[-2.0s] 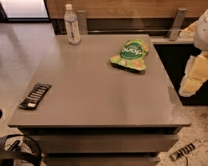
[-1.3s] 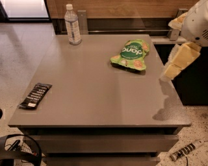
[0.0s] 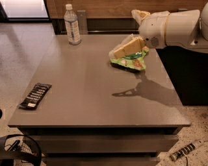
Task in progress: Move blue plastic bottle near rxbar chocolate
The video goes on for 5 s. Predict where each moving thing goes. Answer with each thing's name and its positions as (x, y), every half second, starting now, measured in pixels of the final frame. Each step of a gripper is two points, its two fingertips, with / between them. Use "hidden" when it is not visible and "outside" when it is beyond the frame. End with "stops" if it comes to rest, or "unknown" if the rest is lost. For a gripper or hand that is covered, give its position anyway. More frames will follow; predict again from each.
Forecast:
robot gripper: (111, 55)/(133, 12) (108, 53)/(131, 13) (99, 44)/(124, 18) (89, 39)/(114, 17) (82, 34)/(107, 15) (78, 32)/(102, 14) (75, 31)/(99, 14) (71, 30)/(94, 13) (66, 28)/(89, 12) (63, 27)/(84, 13) (62, 24)/(78, 15)

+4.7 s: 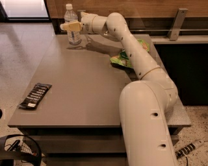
clear plastic water bottle: (72, 26) (71, 26) (71, 26) (70, 26) (73, 24) (78, 21) (84, 21) (91, 23) (91, 27) (89, 31) (79, 37)
robot gripper: (61, 27)/(82, 14) (62, 23)/(76, 15) (62, 22)/(73, 16) (62, 22)/(72, 16) (64, 20)/(75, 14) (68, 17)/(79, 11) (74, 16)/(86, 9) (82, 17)/(94, 10) (83, 21)/(96, 14) (79, 25)/(94, 18) (68, 32)/(83, 24)

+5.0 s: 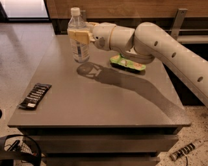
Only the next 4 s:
clear plastic water bottle: (79, 37) (69, 44) (64, 47) (60, 54) (56, 59) (55, 64) (54, 68) (52, 68) (52, 68)
robot gripper: (68, 32)/(83, 24) (58, 39)/(73, 29) (52, 43)/(68, 32) (47, 50)/(63, 39) (43, 55)/(59, 43) (42, 60)/(57, 47) (41, 65)/(57, 52) (39, 66)/(55, 52) (38, 66)/(54, 52)

